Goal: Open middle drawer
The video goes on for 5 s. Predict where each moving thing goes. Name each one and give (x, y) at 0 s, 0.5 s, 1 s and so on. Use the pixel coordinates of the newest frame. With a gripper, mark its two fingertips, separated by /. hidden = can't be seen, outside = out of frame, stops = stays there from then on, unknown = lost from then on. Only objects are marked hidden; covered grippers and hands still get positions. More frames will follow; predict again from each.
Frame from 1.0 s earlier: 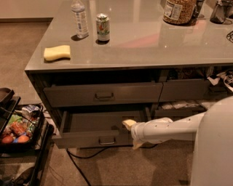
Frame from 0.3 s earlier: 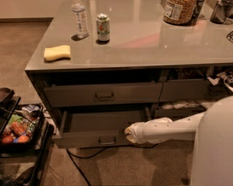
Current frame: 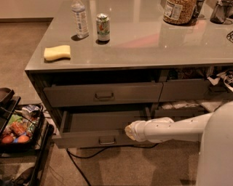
gray drawer with metal handle: (106, 128) (106, 128) (106, 128) (106, 128) (106, 129) (106, 134) (106, 138) (106, 139) (106, 139) (106, 142) (107, 145)
robot gripper: (125, 129)/(126, 132) (124, 124)/(124, 127) (123, 119)/(124, 122) (124, 122)/(125, 125) (124, 126)/(126, 128) (126, 131)/(127, 133) (127, 136)/(129, 138) (128, 141)/(131, 143) (130, 148)/(132, 150) (130, 153)/(133, 154) (133, 158)/(135, 159)

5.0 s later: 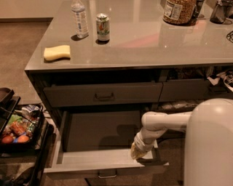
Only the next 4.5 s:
gray drawer with metal handle: (107, 145) (107, 145) (107, 146) (107, 148) (107, 150) stops
robot gripper: (133, 158)/(135, 159) (136, 159)/(138, 160) (137, 160)/(139, 161) (137, 163)/(139, 164) (137, 167)/(139, 169) (136, 168)/(139, 169) (135, 163)/(137, 164) (134, 153)/(136, 155) (135, 141)/(137, 144) (128, 135)/(129, 138)

